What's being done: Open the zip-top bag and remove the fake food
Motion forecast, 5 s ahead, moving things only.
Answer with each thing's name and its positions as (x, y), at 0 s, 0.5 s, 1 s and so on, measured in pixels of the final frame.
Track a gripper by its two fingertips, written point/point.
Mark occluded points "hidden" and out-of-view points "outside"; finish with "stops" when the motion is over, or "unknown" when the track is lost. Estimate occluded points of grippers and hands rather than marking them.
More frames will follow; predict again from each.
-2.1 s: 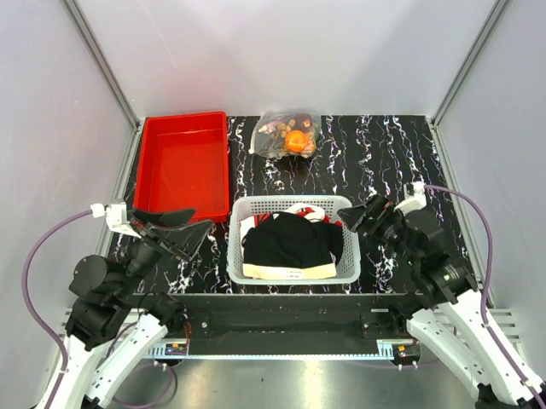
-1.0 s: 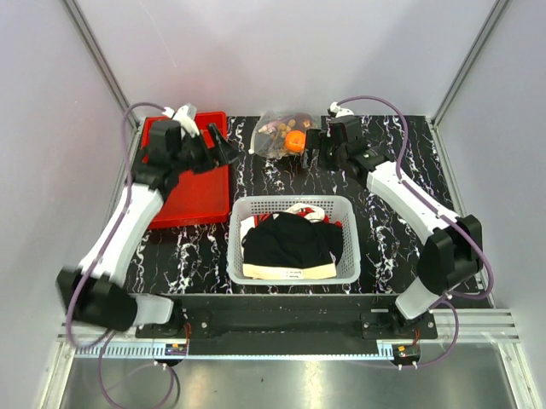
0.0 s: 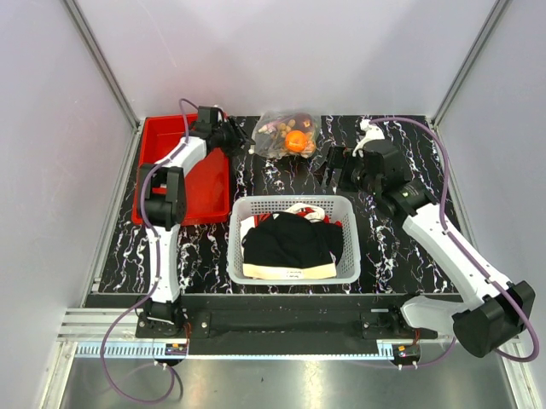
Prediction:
clear polka-dot zip-top bag: (286, 135) (287, 135) (292, 141) (304, 150) (306, 155) (303, 160) (298, 169) (295, 172) (293, 173) stops
bunch of yellow-brown fake berries: (282, 132) (283, 132) (289, 140) (301, 154) (303, 164) (300, 173) (296, 175) (294, 179) stops
round fake orange: (295, 141) (295, 141) (302, 154) (311, 179) (311, 185) (314, 186) (315, 187) (317, 186) stops
robot's left gripper: (245, 150)/(254, 143) (257, 141)/(257, 140) (271, 142)/(271, 142) (291, 156)/(291, 156) (303, 157)/(303, 157) (296, 159)/(300, 154) (275, 134)/(290, 144) (290, 143)/(297, 161) (296, 159)/(296, 159) (296, 161)/(296, 161) (293, 165)/(293, 165)
robot's right gripper: (315, 173)/(342, 175) (315, 176)/(342, 177) (302, 183)/(325, 170) (291, 174)/(309, 155) (290, 172)/(305, 159) (301, 167)/(301, 167) (305, 159)/(305, 159) (301, 166)/(301, 166) (300, 171)/(303, 164) (304, 165)/(305, 162) (303, 161)/(303, 161)

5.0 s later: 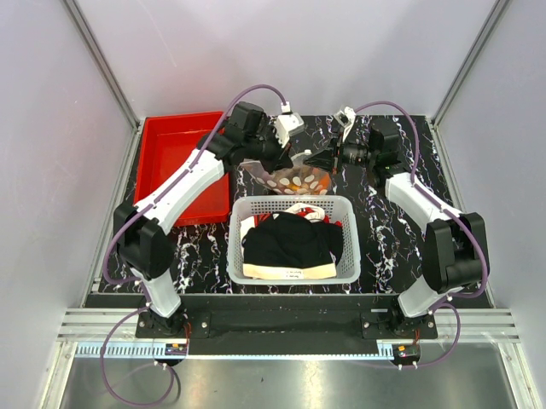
bunch of yellow-brown fake berries: (293, 181) (294, 182) (294, 181) (294, 181) (294, 181) (294, 180) (295, 176) (298, 171) (298, 174) stops
robot's left gripper: (293, 165)/(293, 165) (297, 153)/(303, 163) (306, 152)/(310, 160) (307, 153)/(311, 161) (309, 156)/(309, 156) (307, 153)/(307, 153) (292, 155)/(292, 155) (261, 160)/(261, 160) (245, 177)/(245, 177) (250, 154)/(259, 160) (277, 160)/(283, 165)
robot's right gripper: (303, 161)/(303, 161) (302, 164)/(302, 164) (302, 164)/(302, 164) (302, 164)/(302, 164) (301, 165)/(302, 165) (299, 162)/(299, 162) (303, 155)/(303, 155) (318, 150)/(318, 150) (320, 150)/(320, 150) (319, 157)/(319, 157) (318, 158)/(318, 158)

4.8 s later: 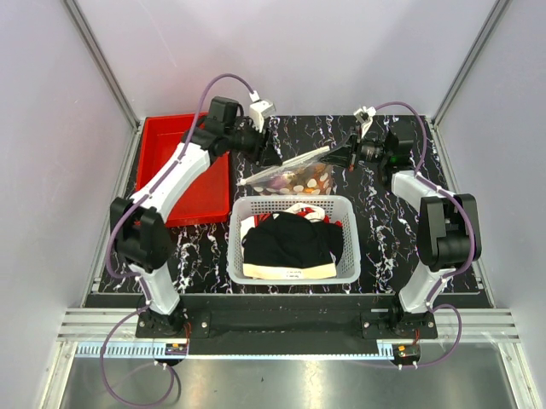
clear polka-dot zip-top bag: (293, 174) (293, 175) (291, 170) (290, 162) stops
purple fake eggplant: (285, 181) (285, 181) (283, 178) (283, 175) (284, 176) (284, 180) (284, 179) (284, 180) (283, 181) (281, 179) (276, 152)
bunch of yellow-brown fake berries: (299, 177) (299, 178) (296, 171) (291, 161) (291, 163) (292, 163) (292, 163) (293, 165) (293, 165) (292, 168) (288, 169)
round fake orange: (320, 182) (320, 182) (314, 180) (303, 180) stops
robot's left gripper: (275, 156)/(282, 161) (281, 162)/(287, 168) (285, 160)/(285, 160) (286, 146)/(286, 146) (286, 144)/(286, 144) (276, 143)/(277, 143) (288, 141)/(290, 142) (297, 158)/(298, 159) (295, 164)/(302, 172) (295, 170)/(298, 173) (294, 129)/(298, 132)
robot's right gripper: (318, 158)/(318, 158) (317, 158)/(317, 158) (311, 146)/(320, 147) (321, 139)/(341, 151) (298, 147)/(316, 156) (307, 153)/(307, 153) stops

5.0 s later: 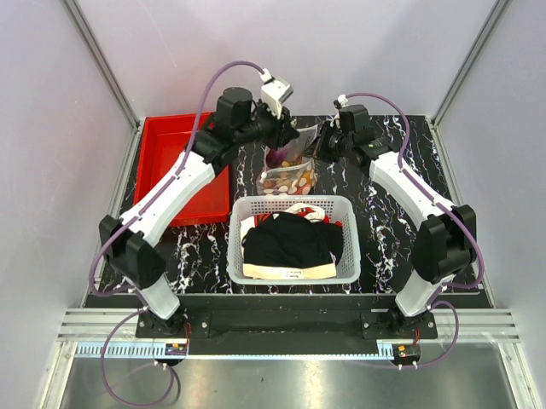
purple fake eggplant: (278, 152) (216, 154) (200, 182) (214, 185) (216, 182) (216, 181) (216, 181) hidden hidden hidden hidden
bunch of yellow-brown fake berries: (288, 169) (288, 170) (288, 170) (288, 171) (286, 171) (282, 171) (280, 172) (279, 176) (278, 176) (281, 176) (286, 169)
round fake orange: (304, 181) (304, 181) (304, 181) (304, 181) (303, 179) (300, 177) (300, 176) (300, 177) (300, 176) (292, 165) (294, 167)
robot's left gripper: (294, 129)/(298, 132) (212, 88)/(217, 89) (198, 158)/(202, 156) (203, 165)/(212, 161) (216, 157)/(225, 154) (278, 134)/(278, 134) (282, 152)/(283, 152) (281, 163)/(290, 164) (287, 161)/(287, 161) (285, 162)/(285, 162) (290, 166)/(290, 166)
robot's right gripper: (304, 154)/(304, 154) (305, 154)/(305, 154) (305, 154)/(305, 154) (303, 156)/(303, 156) (300, 154)/(300, 154) (292, 152)/(292, 152) (290, 152)/(290, 152) (289, 154)/(289, 154) (294, 153)/(294, 153) (302, 152)/(302, 152) (301, 153)/(301, 153)

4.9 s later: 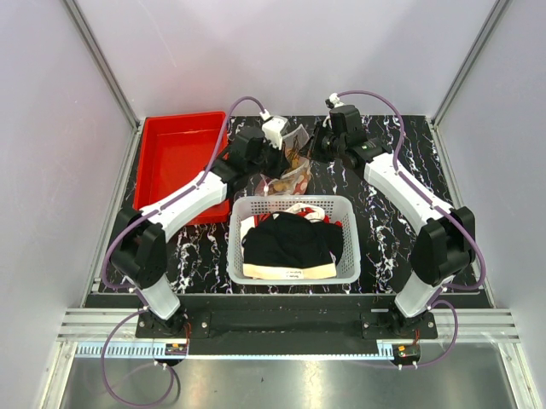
bunch of yellow-brown fake berries: (286, 171) (286, 159) (269, 135) (225, 144) (197, 183) (188, 188) (179, 192) stops
round fake orange: (294, 167) (293, 168) (295, 171) (298, 172) (299, 170) (295, 167) (291, 164) (289, 161) (294, 166) (299, 174) (302, 180)
robot's left gripper: (290, 165)/(290, 165) (292, 150)/(292, 150) (290, 121)/(290, 121) (200, 126)/(200, 126) (197, 186)/(197, 186) (186, 188)/(201, 185) (233, 150)/(240, 151) (274, 148)/(275, 148) (282, 158)/(282, 158) (288, 164)/(293, 165) (294, 177)/(300, 179)
robot's right gripper: (301, 153)/(301, 153) (300, 153)/(300, 153) (301, 155)/(301, 155) (304, 156)/(304, 156) (298, 157)/(298, 157) (295, 159)/(295, 159) (290, 152)/(290, 152) (287, 146)/(287, 146) (285, 147)/(285, 147) (288, 155)/(288, 155) (294, 158)/(294, 158)

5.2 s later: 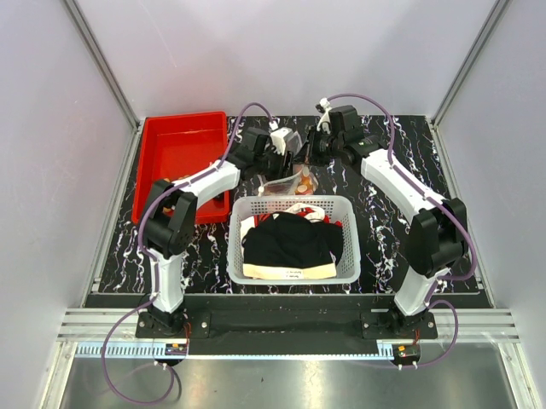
clear polka-dot zip-top bag: (288, 169) (288, 170) (280, 165) (267, 164) (273, 165) (274, 159) (273, 161) (275, 160) (277, 162) stops
round fake orange: (303, 181) (303, 183) (295, 176) (283, 169) (285, 171) (283, 168) (277, 172) (280, 171) (285, 175) (294, 177) (289, 178)
dark red fake fruit: (276, 186) (276, 186) (271, 184) (259, 182) (264, 182) (269, 181) (268, 182) (268, 182) (270, 183) hidden hidden
robot's left gripper: (291, 179)/(300, 182) (284, 181)/(298, 187) (276, 170)/(292, 173) (262, 163)/(279, 165) (278, 170)/(283, 171) (276, 162)/(284, 162) (277, 160)/(285, 159) (277, 164)/(284, 165) (277, 171)/(291, 173) (290, 170)/(291, 170) (280, 162)/(282, 163)
robot's right gripper: (294, 161)/(294, 161) (293, 166)/(293, 166) (287, 152)/(287, 152) (274, 143)/(274, 143) (292, 153)/(292, 153) (287, 132)/(293, 134) (281, 154)/(291, 157) (285, 157)/(285, 157) (287, 154)/(287, 154) (288, 155)/(288, 155) (294, 155)/(294, 155)

